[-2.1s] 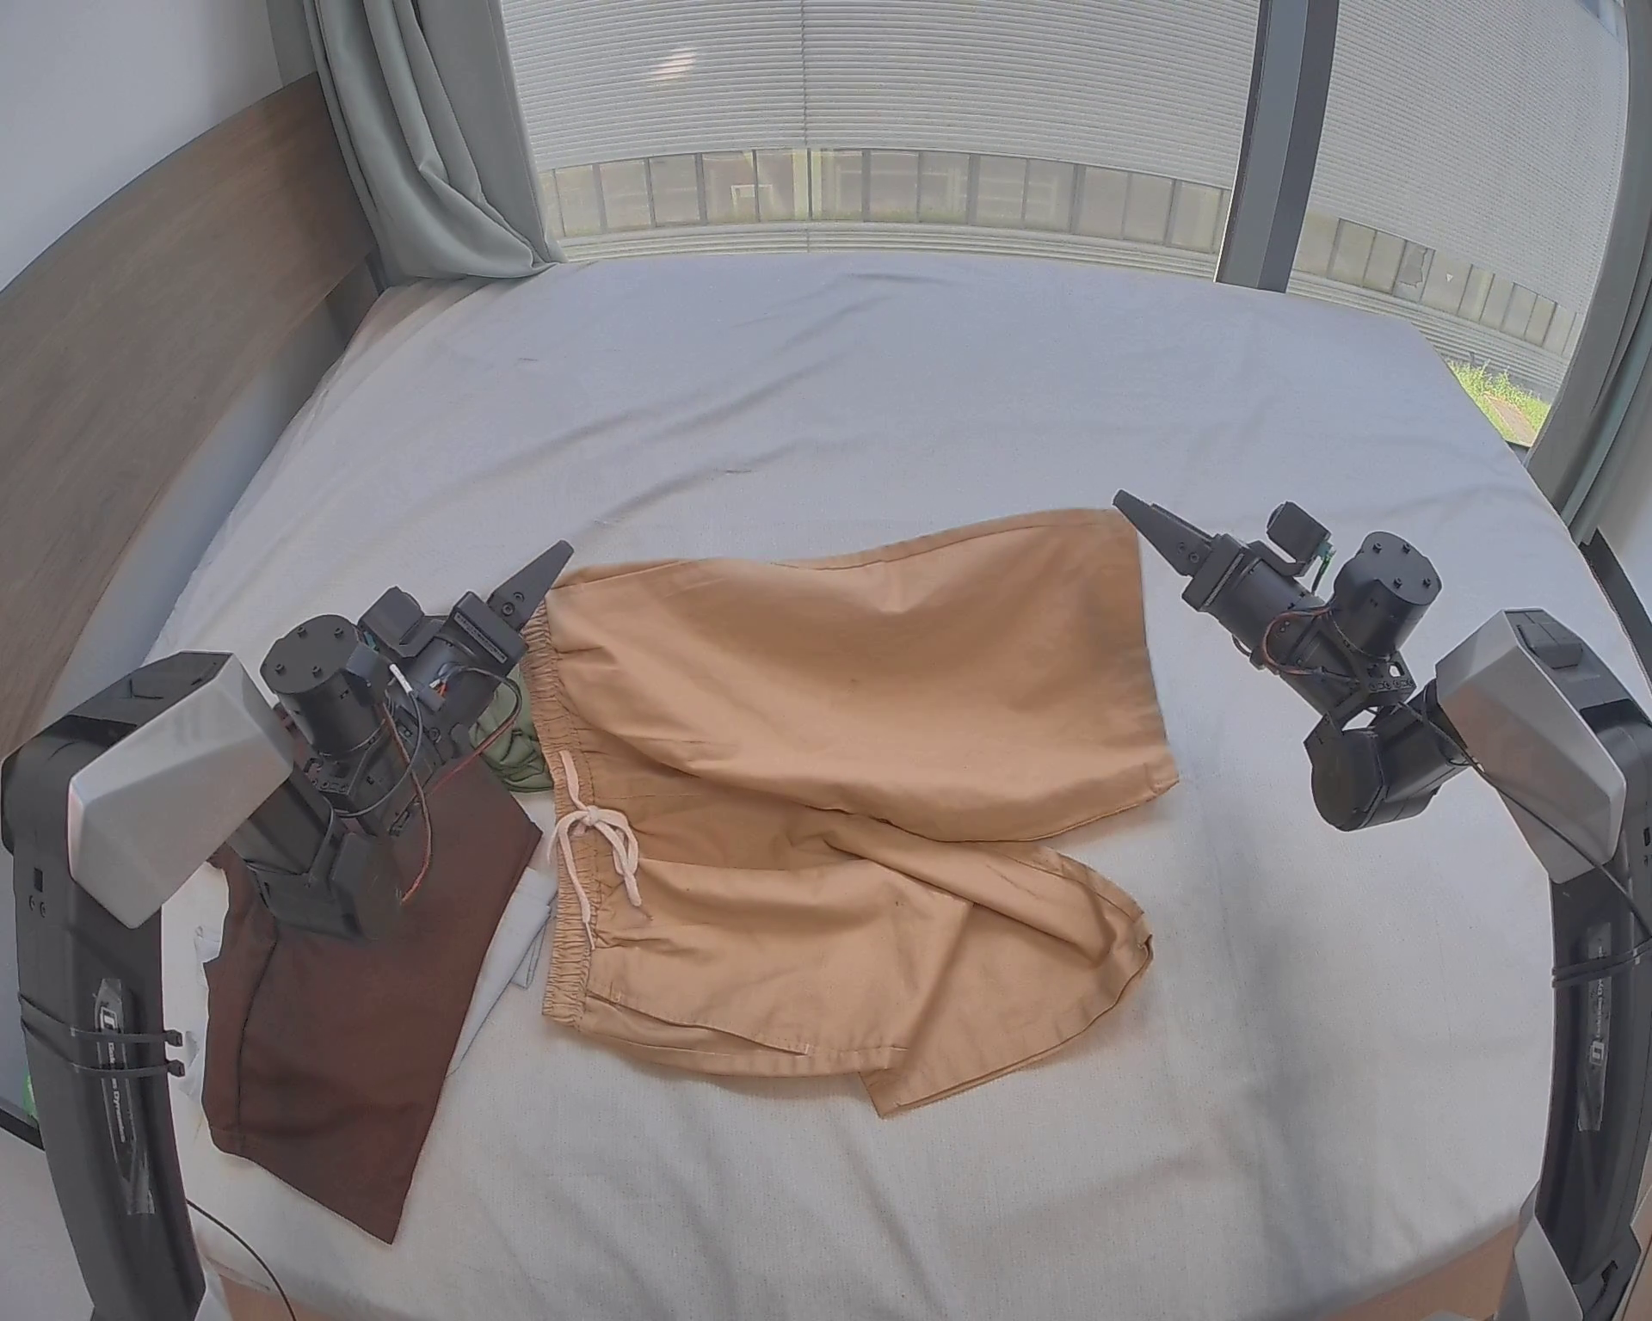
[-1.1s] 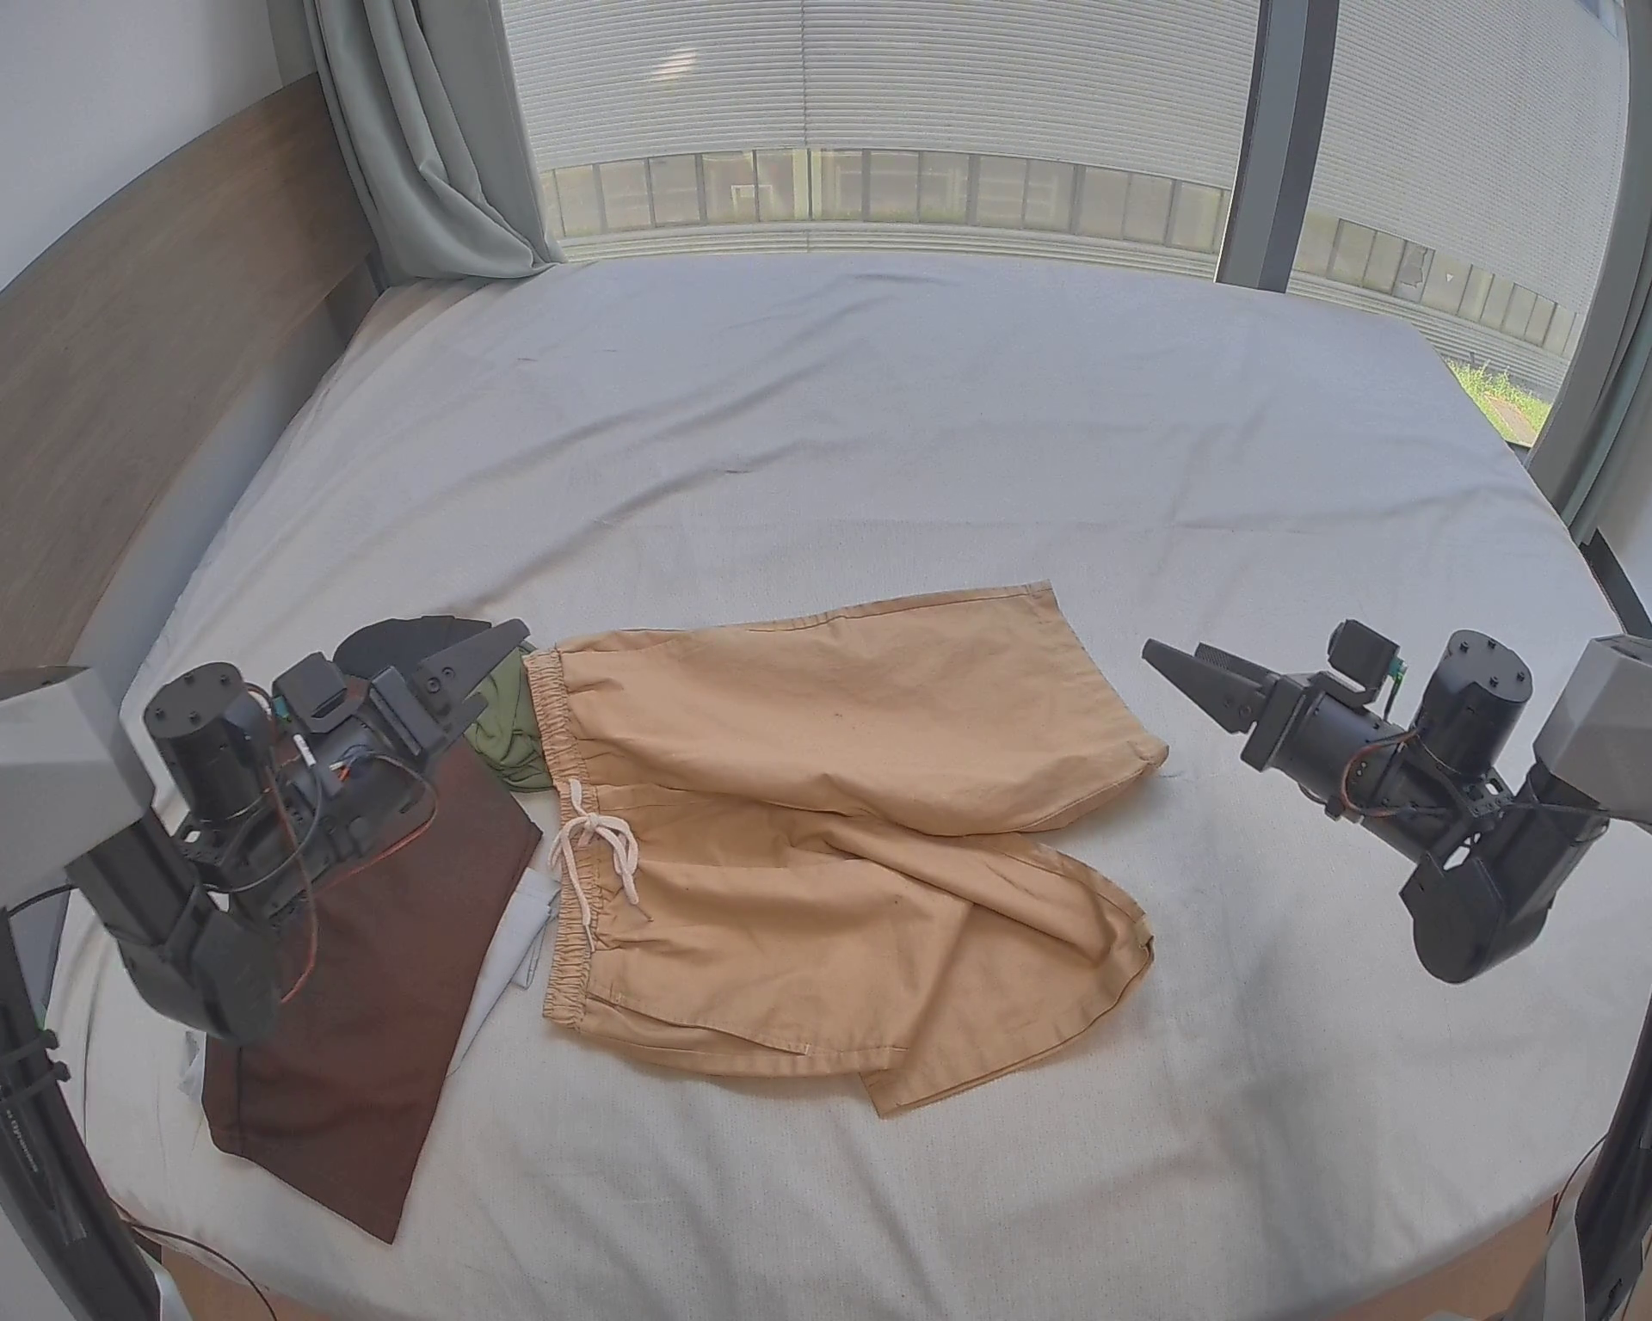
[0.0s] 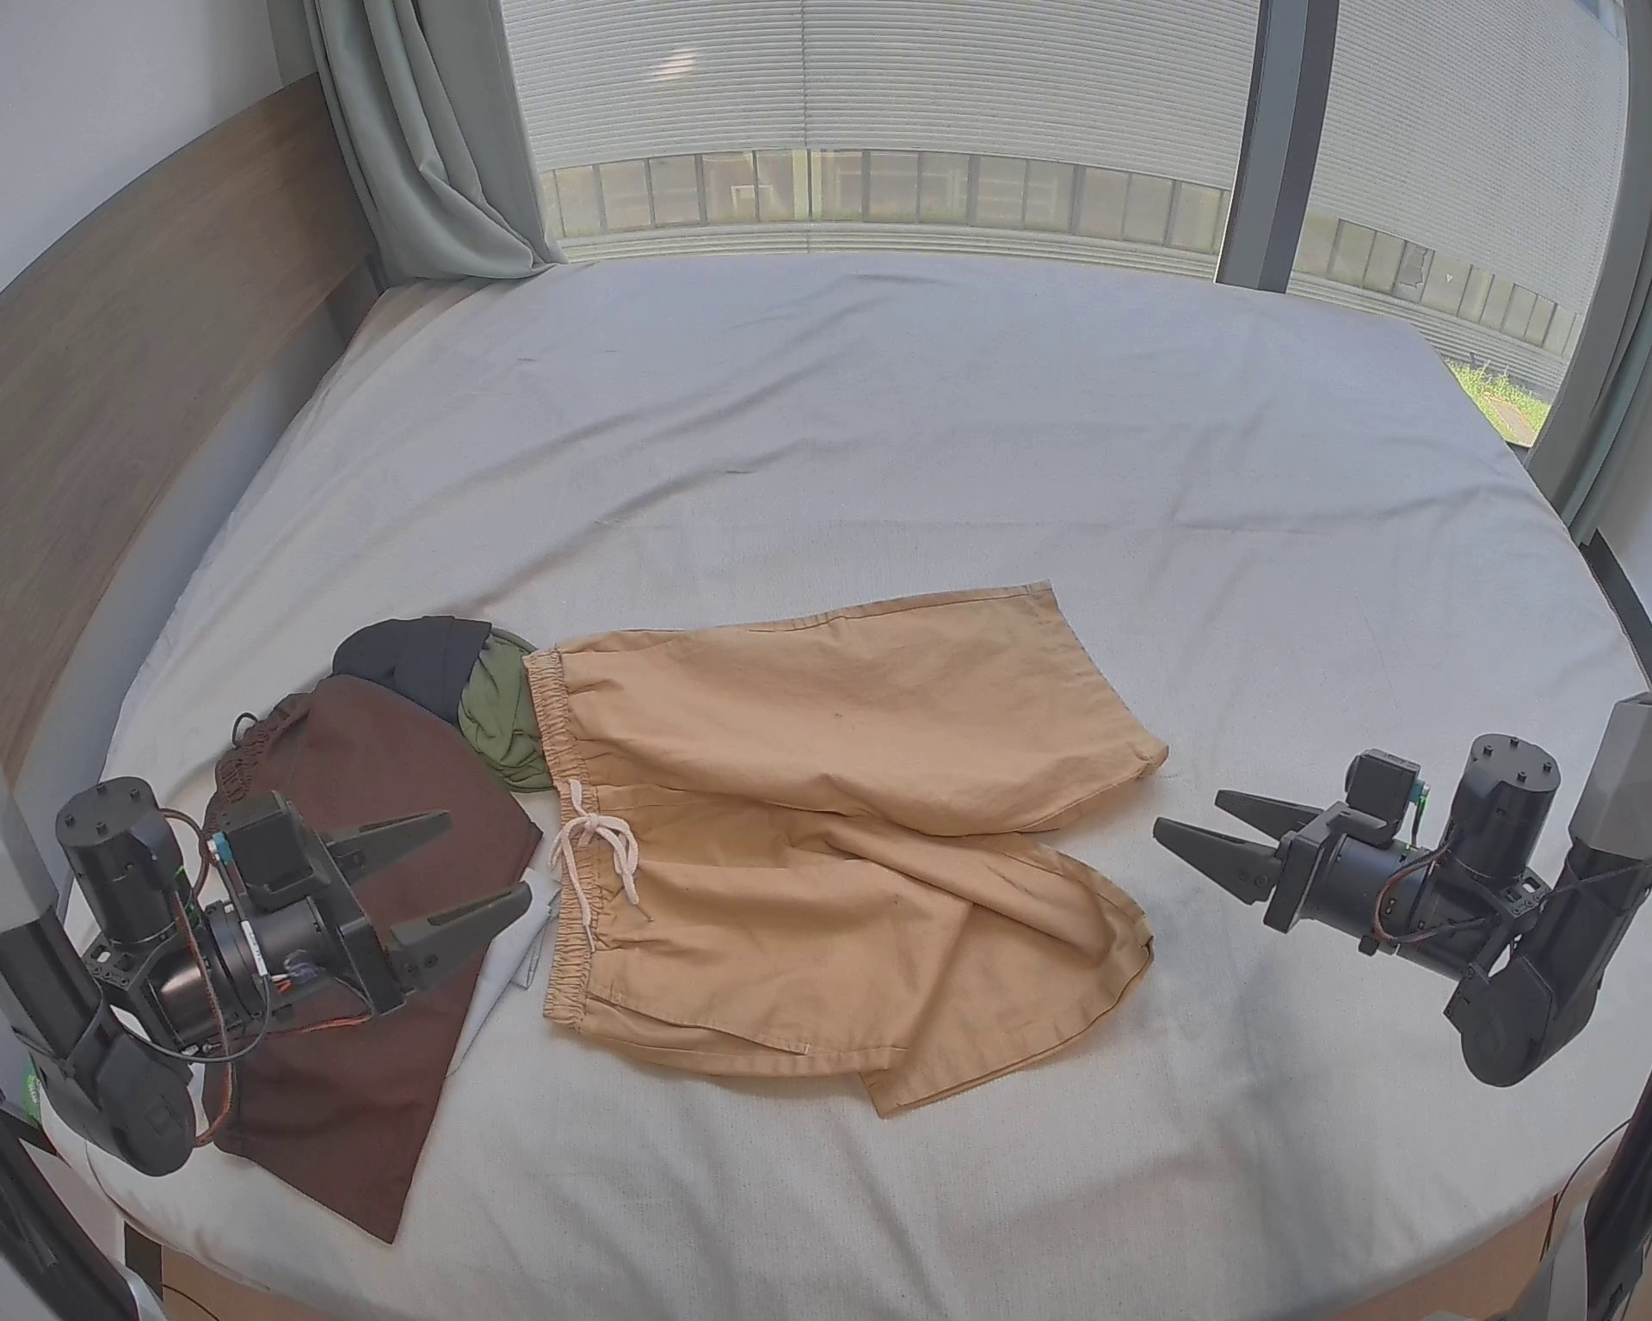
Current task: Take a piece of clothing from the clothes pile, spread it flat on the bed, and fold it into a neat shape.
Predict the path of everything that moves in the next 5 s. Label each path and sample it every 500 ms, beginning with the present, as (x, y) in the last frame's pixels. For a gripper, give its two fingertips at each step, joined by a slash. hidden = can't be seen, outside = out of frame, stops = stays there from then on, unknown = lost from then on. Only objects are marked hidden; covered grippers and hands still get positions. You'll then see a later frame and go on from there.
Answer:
robot's left gripper: (448, 823)/(523, 894) (459, 854)/(534, 923) (462, 863)/(536, 932) (464, 865)/(538, 935) stops
robot's right gripper: (1160, 822)/(1220, 794) (1141, 896)/(1206, 864) (1109, 950)/(1175, 918) (1094, 960)/(1160, 931) (1130, 942)/(1133, 940) (1178, 893)/(1181, 892) (1195, 846)/(1199, 845) (1198, 806)/(1201, 805) (1192, 805)/(1195, 805) (1152, 850)/(1220, 835) (1110, 965)/(1179, 940)

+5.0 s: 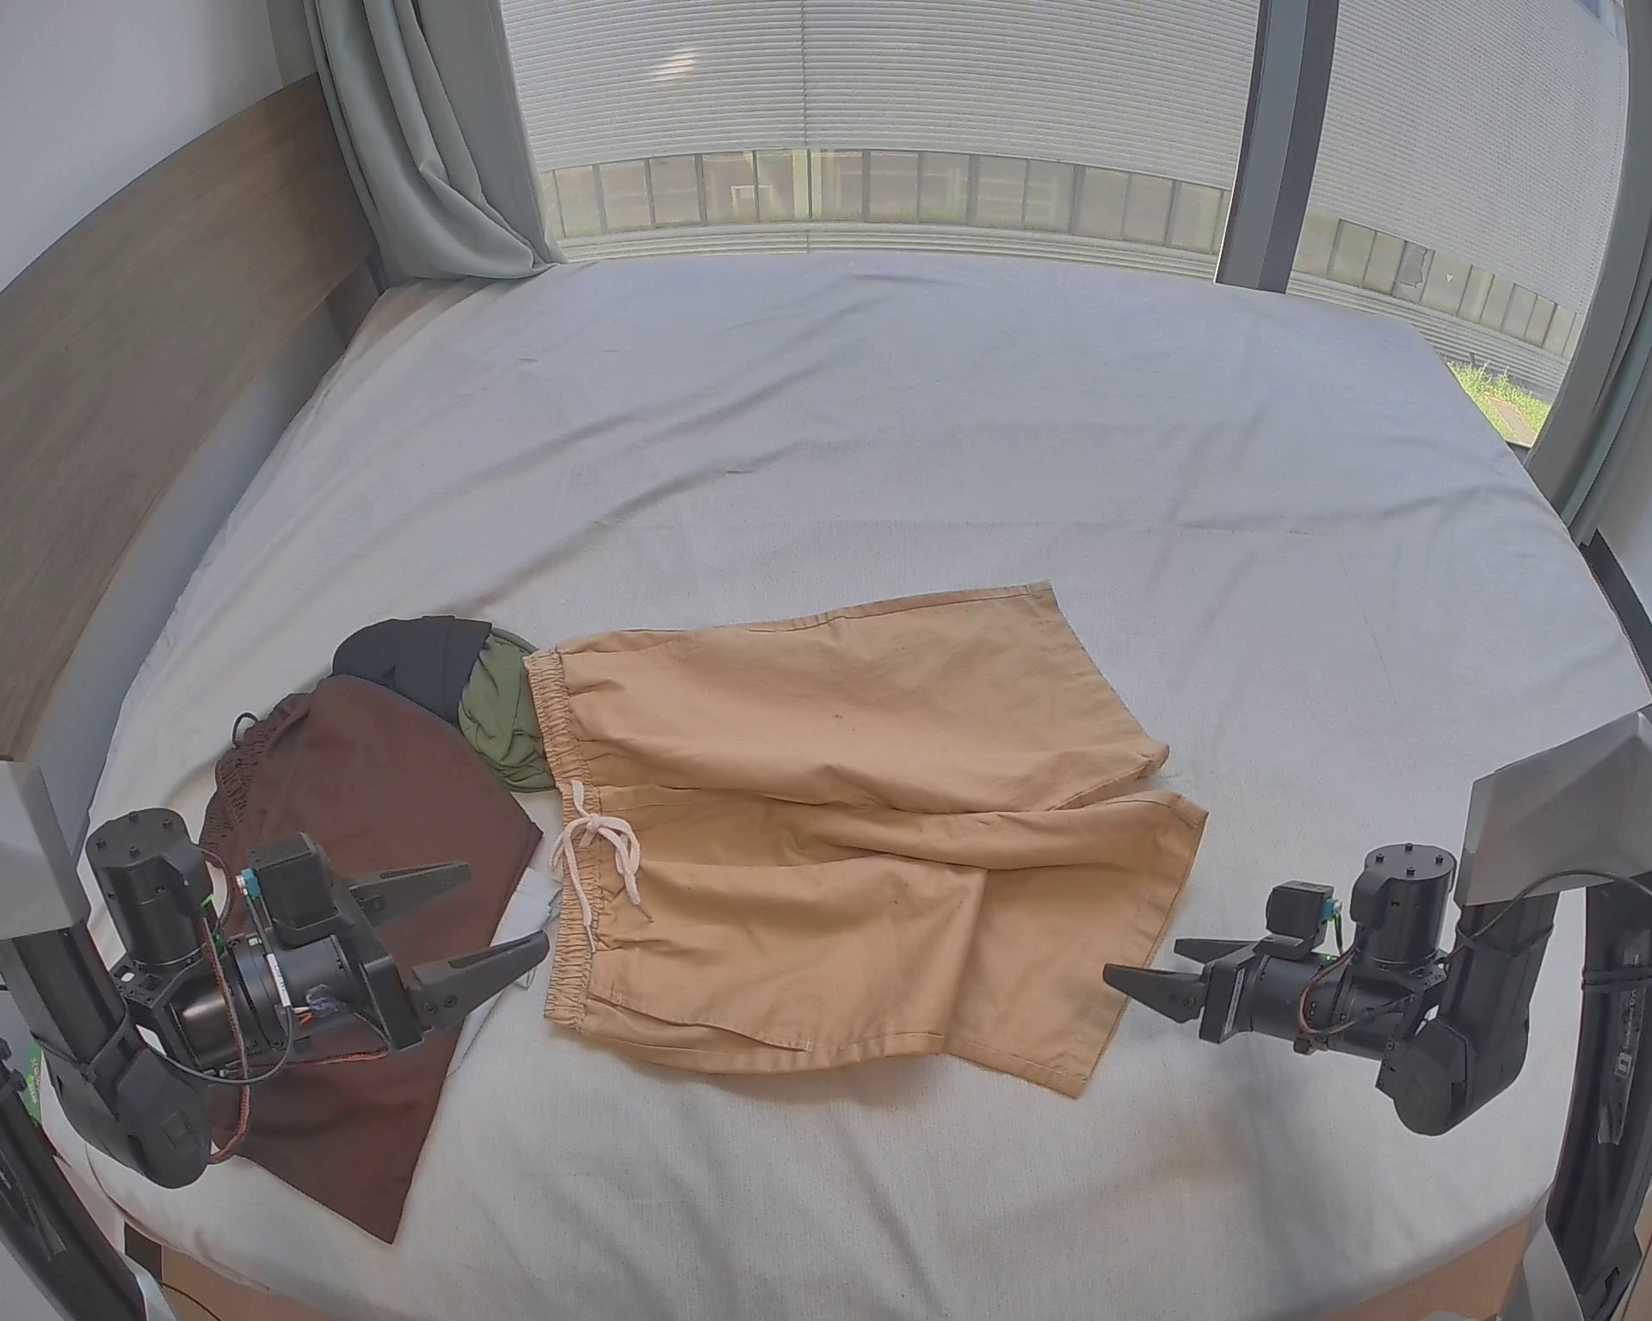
robot's left gripper: (469, 874)/(542, 944) (470, 877)/(543, 946) (471, 877)/(544, 947) (471, 877)/(544, 948) (472, 878)/(544, 948) (473, 881)/(546, 951) (482, 889)/(552, 959) (489, 897)/(556, 968) (499, 933)/(564, 995) (519, 988)/(583, 1032) (523, 997)/(590, 998)
robot's right gripper: (1110, 965)/(1179, 940) (1085, 1053)/(1158, 1025) (1058, 1078)/(1131, 1055) (1023, 1069)/(1094, 1053) (1060, 1059)/(1064, 1058) (1142, 1071)/(1146, 1069) (1178, 1056)/(1182, 1055) (1164, 1059)/(1190, 1050) (1138, 1068)/(1210, 1040) stops

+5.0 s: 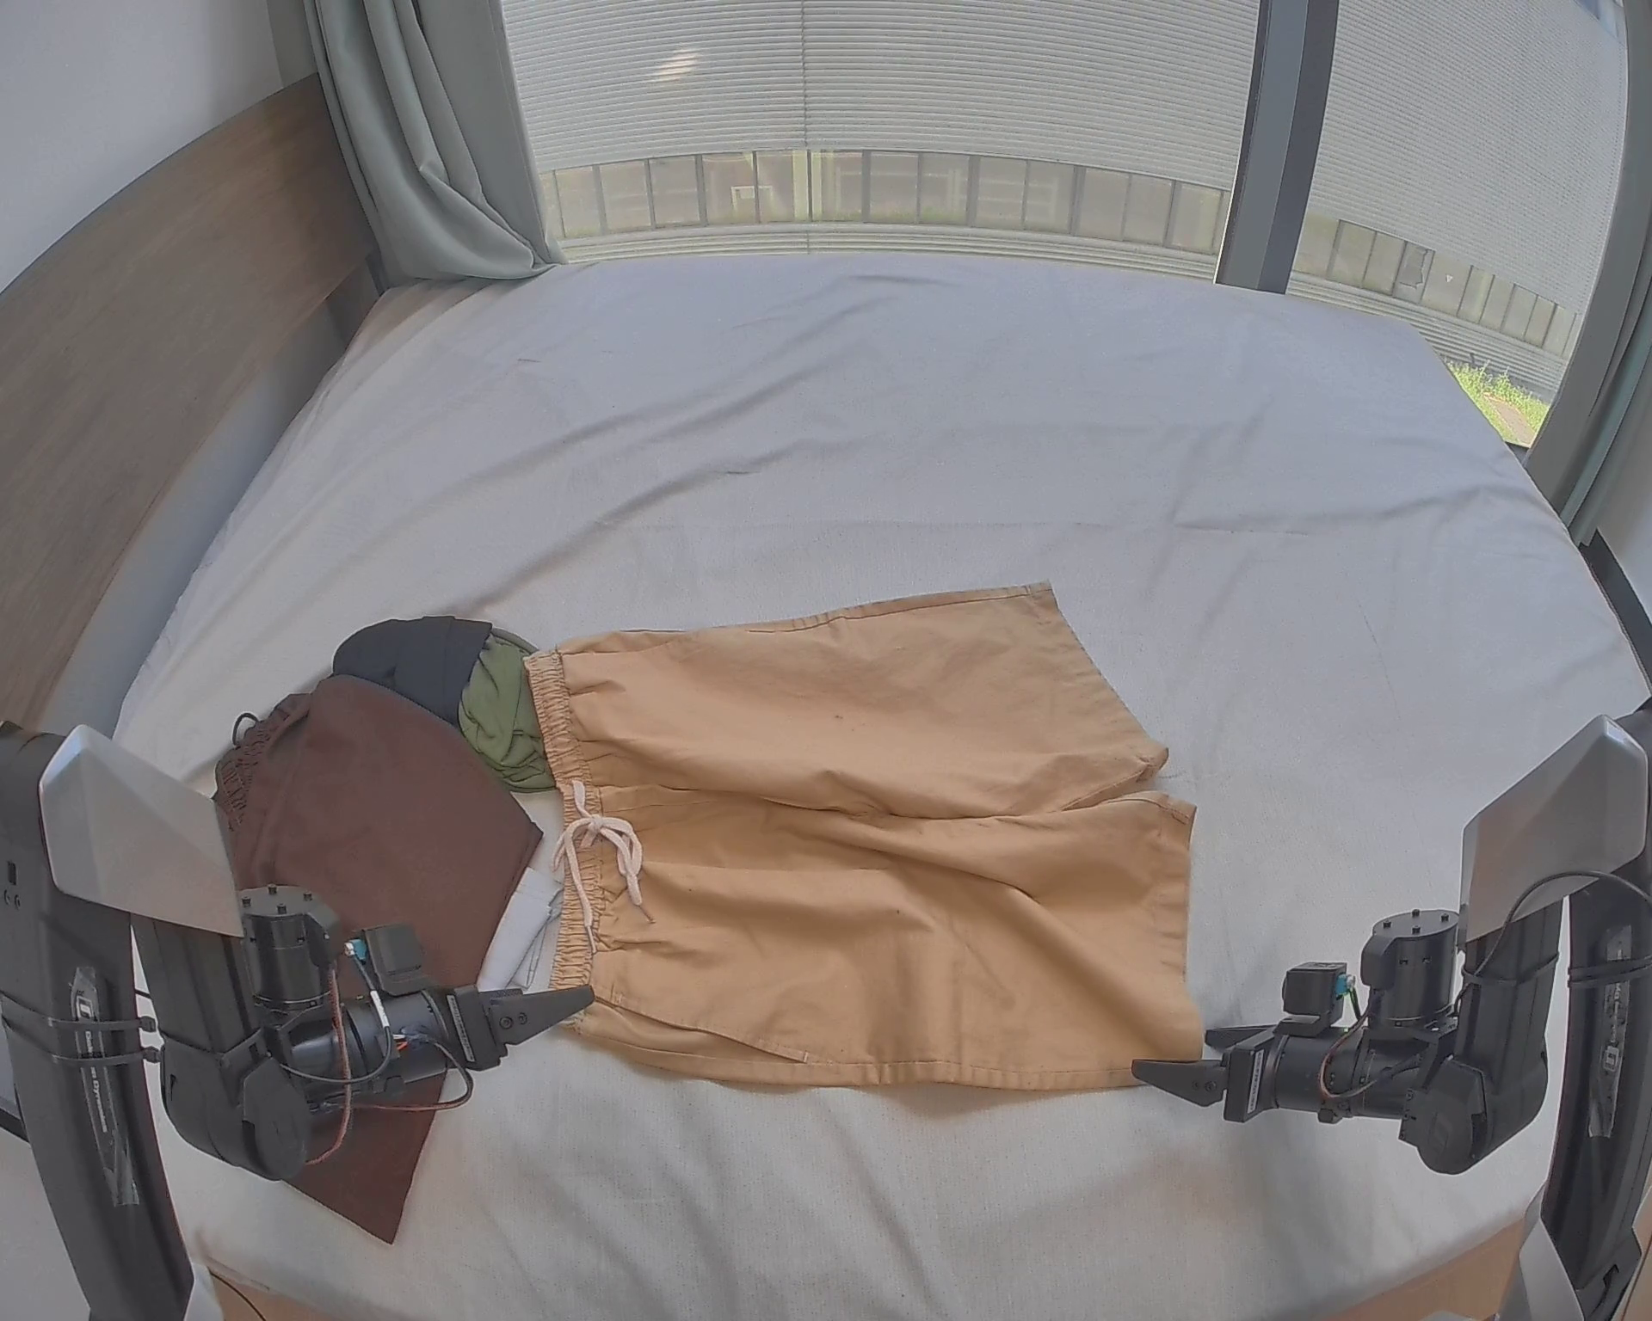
tan drawstring shorts: (870, 846) (870, 846) (870, 846) (870, 846) (870, 846) (870, 846) (870, 867) (870, 884) (870, 896) (870, 906) (870, 909)
robot's left gripper: (523, 997)/(590, 998) (548, 1005)/(618, 999) (562, 1000)/(633, 987) (594, 1001)/(599, 1000) (594, 1001)/(600, 1000) (595, 1002)/(600, 1001) (578, 1055)/(584, 1056) (558, 1090)/(563, 1092) (554, 1101)/(559, 1102) (547, 1125)/(552, 1128) (542, 1133)/(547, 1136)
robot's right gripper: (1137, 1062)/(1210, 1034) (1137, 1061)/(1208, 1033) (1137, 1061)/(1208, 1033) (1132, 1067)/(1203, 1037) (1119, 1085)/(1191, 1053) (1159, 1072)/(1163, 1071) (1171, 1077)/(1176, 1075) (1183, 1095)/(1187, 1093) (1186, 1111)/(1190, 1109) (1189, 1112)/(1192, 1109) (1200, 1129)/(1204, 1125)

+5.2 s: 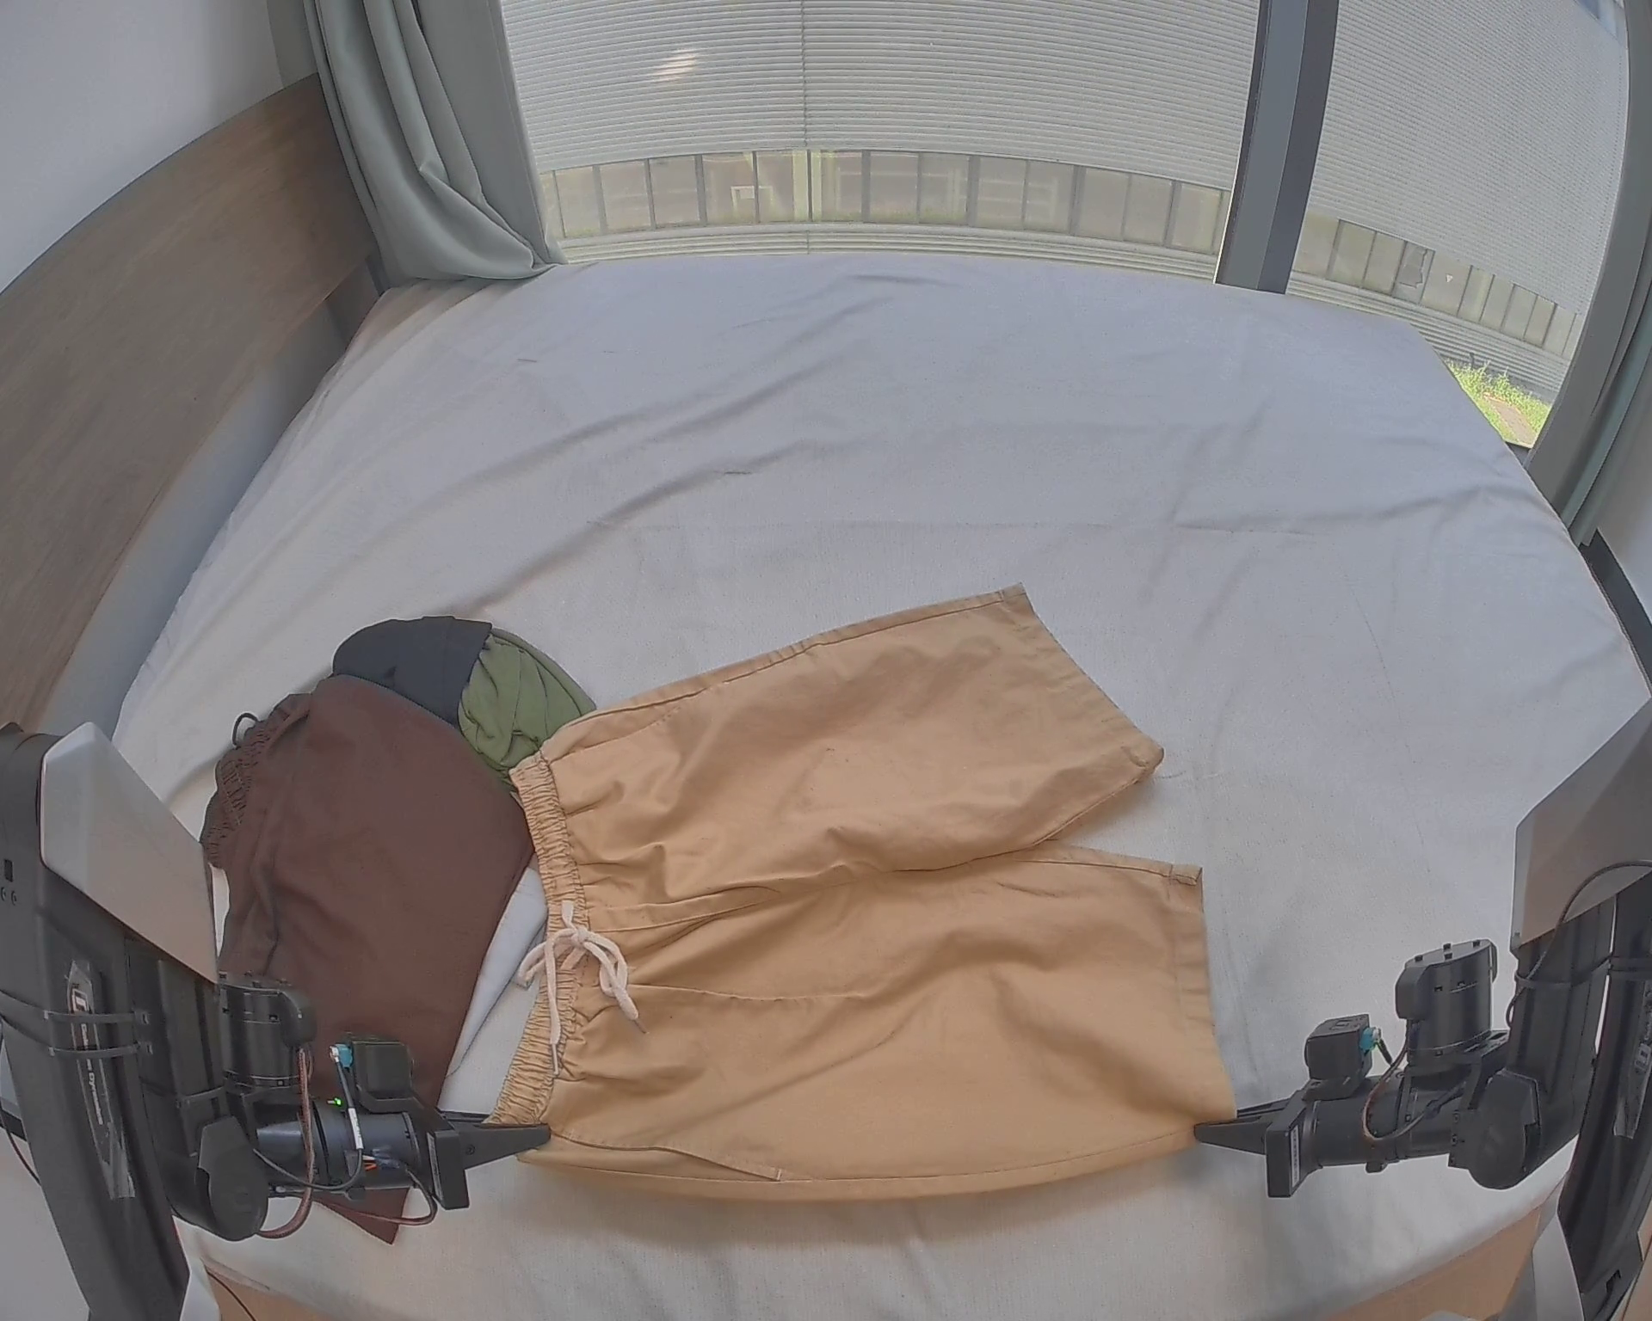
tan drawstring shorts: (870, 911) (870, 904) (872, 891) (876, 878) (879, 867) (878, 843) (875, 815) (876, 797) (877, 779) (875, 765) (870, 757)
robot's left gripper: (538, 1132)/(543, 1136) (553, 1097)/(558, 1100) (556, 1014)/(561, 1016) (550, 974)/(555, 976) (543, 946)/(547, 947) (532, 901)/(536, 901) (522, 862)/(526, 861) (518, 848)/(522, 846) (519, 844)/(524, 841) (518, 832)/(522, 829) (516, 813)/(520, 809)
robot's right gripper: (1201, 1126)/(1205, 1123) (1195, 1078)/(1198, 1074) (1198, 1027)/(1202, 1024) (1210, 993)/(1213, 990) (1219, 953)/(1223, 950) (1226, 879)/(1229, 876) (1230, 808)/(1233, 806) (1222, 756)/(1224, 754) (1191, 665)/(1194, 665) (1159, 603)/(1161, 603) (1132, 566)/(1135, 566)

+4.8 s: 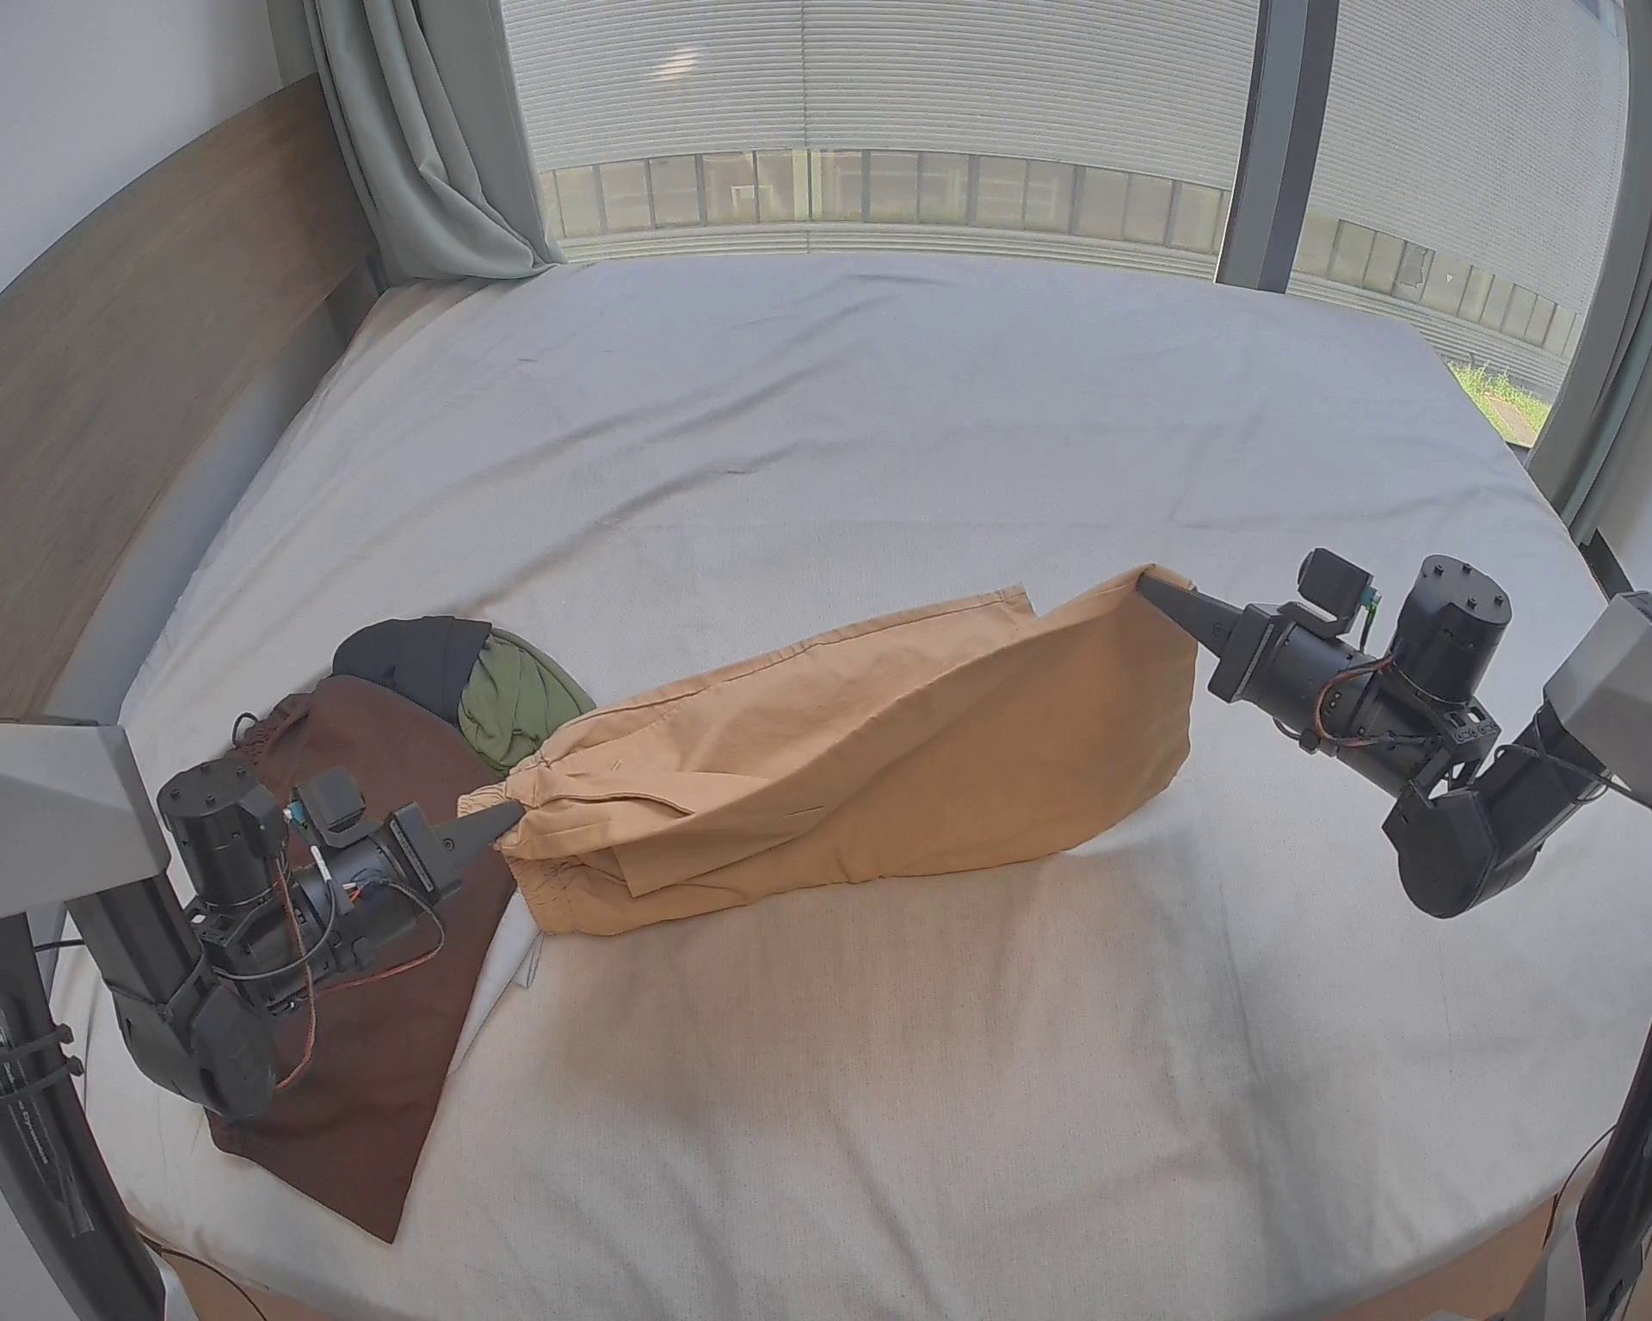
tan drawstring shorts: (872, 759) (866, 754) (860, 754) (854, 761) (848, 767) (840, 762) stops
robot's left gripper: (515, 816)/(519, 812) (517, 806)/(521, 802) (531, 806)/(535, 802) (537, 796)/(540, 792) (519, 796)/(550, 760) (490, 788)/(535, 725) (485, 767)/(525, 699) (489, 757)/(530, 687) (491, 742)/(534, 673) (481, 732)/(543, 687) (474, 743)/(547, 711)
robot's right gripper: (1144, 579)/(1147, 579) (1114, 568)/(1117, 568) (1092, 562)/(1096, 563) (1076, 570)/(1079, 571) (1046, 560)/(1096, 566) (1040, 577)/(1105, 586) (1046, 592)/(1112, 601) (1071, 639)/(1135, 656) (1092, 682)/(1155, 698) (1083, 716)/(1147, 730) (1059, 770)/(1126, 783)

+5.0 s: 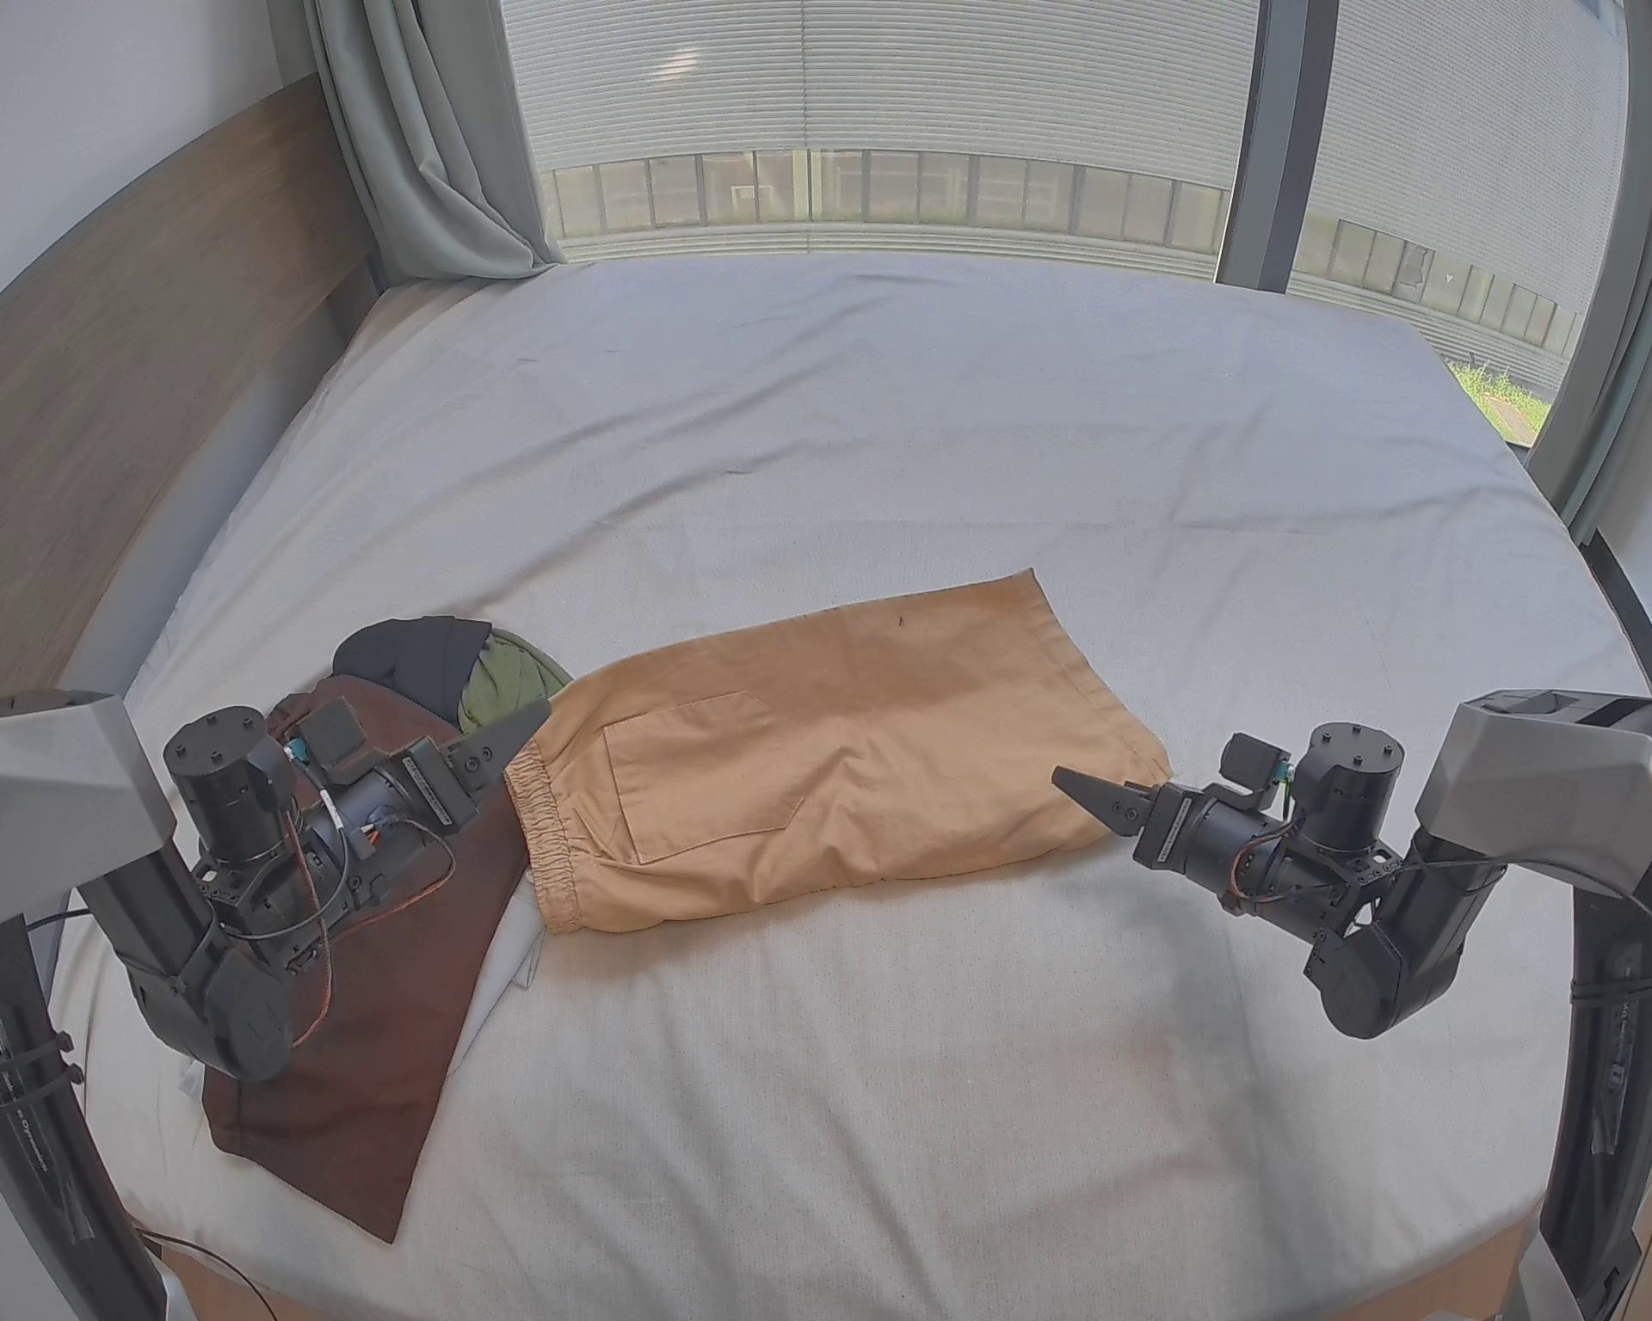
tan drawstring shorts: (834, 756) (834, 756) (834, 756) (834, 756) (834, 756) (837, 762) (856, 790) (874, 819) (897, 853) (925, 897) (942, 924)
robot's left gripper: (474, 743)/(547, 711) (476, 742)/(549, 711) (476, 744)/(549, 712) (475, 743)/(548, 711) (479, 748)/(551, 716) (483, 759)/(554, 730) (485, 768)/(556, 739) (485, 769)/(556, 740) (486, 766)/(557, 738) (490, 770)/(562, 742) (497, 770)/(569, 744)
robot's right gripper: (1059, 770)/(1126, 783) (1045, 814)/(1113, 826) (1013, 824)/(1081, 841) (966, 793)/(1030, 820) (962, 793)/(1025, 821) (994, 813)/(999, 815) (1008, 831)/(1012, 833) (1042, 885)/(1045, 886) (1081, 951)/(1085, 952) (1116, 1030)/(1121, 1031) (1118, 1035)/(1124, 1036)

